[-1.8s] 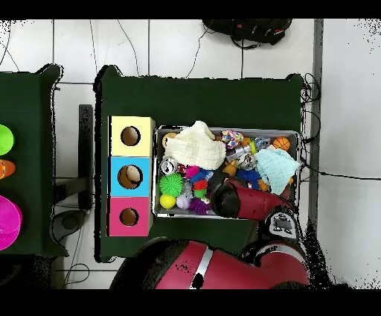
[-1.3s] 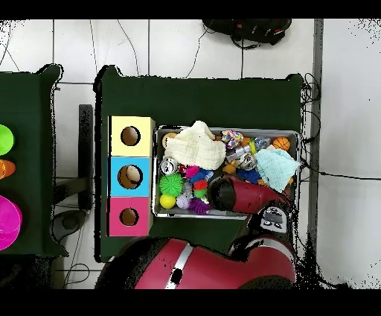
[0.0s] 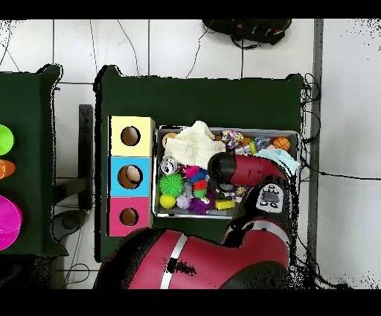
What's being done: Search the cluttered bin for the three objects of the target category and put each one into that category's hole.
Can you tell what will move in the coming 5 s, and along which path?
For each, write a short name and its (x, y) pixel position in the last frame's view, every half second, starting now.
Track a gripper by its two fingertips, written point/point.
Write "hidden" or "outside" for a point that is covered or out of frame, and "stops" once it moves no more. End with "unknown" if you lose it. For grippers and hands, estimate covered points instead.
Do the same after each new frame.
gripper: (235, 178)/(246, 180) (216, 174)/(227, 176) (212, 170)/(223, 172) (214, 168)/(225, 171) (214, 167)/(224, 170) (214, 167)/(225, 170) (216, 169)/(227, 171) (215, 166)/(226, 166) (212, 165)/(224, 166) (216, 165)/(227, 165) (231, 167)/(241, 168)

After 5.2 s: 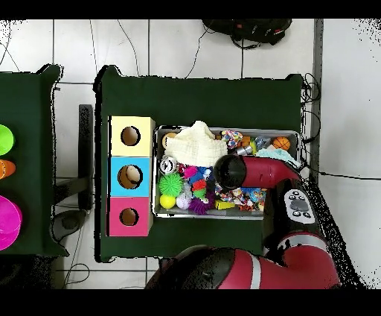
tan toy animal: hidden hidden hidden hidden hidden hidden (223, 176) (222, 172) (222, 167) (218, 161) (204, 158)
gripper: (230, 167)/(241, 168) (228, 167)/(239, 167) (233, 167)/(233, 167) (233, 167)/(233, 167) (233, 168)/(233, 168) (230, 175)/(231, 175) (225, 171)/(225, 171) (225, 167)/(225, 167) (228, 166)/(228, 166) (224, 156)/(224, 156) (211, 150)/(212, 150)

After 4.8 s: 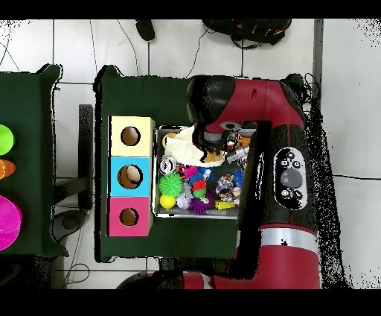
tan toy animal: (213, 157) (190, 160) (166, 187) hidden hidden hidden hidden hidden hidden hidden hidden
gripper: (219, 153)/(219, 153) (197, 153)/(198, 153) (171, 179)/(171, 179) (163, 201)/(163, 201) (161, 215)/(161, 215) (150, 237)/(150, 237) (147, 239)/(147, 239) (146, 235)/(146, 235) (140, 240)/(140, 240) (136, 244)/(136, 244) (136, 236)/(136, 236)

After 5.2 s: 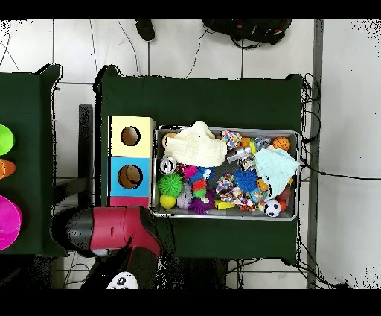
gripper: (136, 230)/(136, 230) (134, 221)/(134, 221) (131, 215)/(131, 215) (127, 215)/(138, 218) (126, 216)/(138, 219) (128, 215)/(140, 218) (127, 213)/(139, 216) (120, 216)/(132, 219) (127, 208)/(139, 211) (140, 211)/(151, 215) (140, 212)/(152, 216)

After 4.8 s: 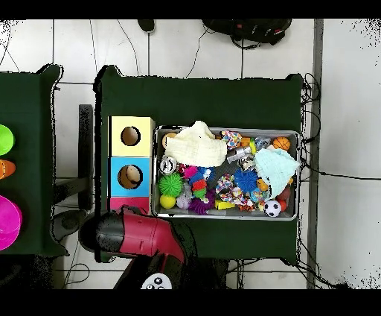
gripper: (140, 212)/(152, 216) (140, 214)/(151, 219) (153, 211)/(164, 216) (181, 177)/(192, 182) (185, 167)/(196, 171) (195, 170)/(206, 176) (204, 179)/(215, 187) (220, 188)/(231, 195) (222, 201)/(233, 207) (215, 209)/(227, 214) (204, 225)/(215, 228)

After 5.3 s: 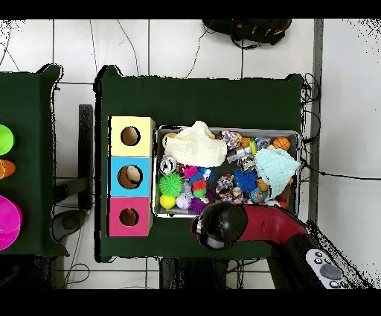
pink and blue spiky ball: (192, 174) (192, 174) (192, 174) (194, 171) (204, 173) (211, 174) stops
red and green spiky ball: (199, 189) (199, 189) hidden hidden hidden hidden (220, 184) stops
gripper: (201, 229)/(213, 231) (194, 221)/(206, 221) (190, 198)/(202, 197) (196, 184)/(208, 183) (220, 182)/(232, 183) (240, 185)/(252, 188) (243, 186)/(254, 188) (233, 188)/(245, 188) (235, 210)/(247, 211) (241, 235)/(253, 235) (218, 228)/(229, 226)

